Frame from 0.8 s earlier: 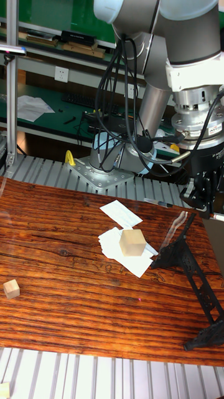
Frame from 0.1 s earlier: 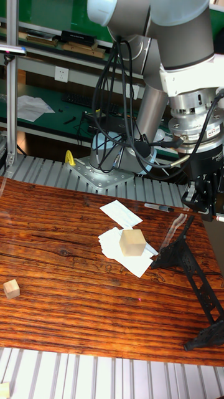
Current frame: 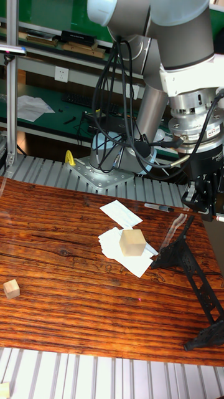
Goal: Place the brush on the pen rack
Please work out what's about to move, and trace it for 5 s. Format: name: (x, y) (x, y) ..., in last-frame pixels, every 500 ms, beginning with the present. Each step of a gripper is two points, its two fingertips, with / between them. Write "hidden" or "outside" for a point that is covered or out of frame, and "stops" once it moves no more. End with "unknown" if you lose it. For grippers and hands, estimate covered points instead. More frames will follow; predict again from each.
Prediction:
brown calligraphy brush with clear cap: (191, 214) (187, 214) (183, 215) (182, 215) (182, 215) (182, 215) (183, 215) (183, 216) (182, 216) (182, 217) (183, 218)
black two-finger gripper: (207, 219)/(206, 215) (203, 220)/(202, 216) (199, 221)/(198, 217) (198, 221)/(198, 217) (198, 221)/(198, 217) (199, 221)/(198, 217) (199, 222)/(198, 217) (199, 222)/(198, 218) (198, 223)/(197, 218) (198, 223)/(198, 219) (199, 224)/(199, 220)

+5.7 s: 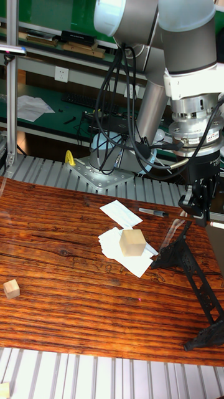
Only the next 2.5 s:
brown calligraphy brush with clear cap: (185, 219) (180, 219) (176, 219) hidden hidden hidden
black two-finger gripper: (201, 225)/(200, 221) (196, 225)/(196, 221) (192, 225)/(192, 221) (185, 227)/(185, 222) (176, 231)/(177, 225) (167, 234)/(168, 228)

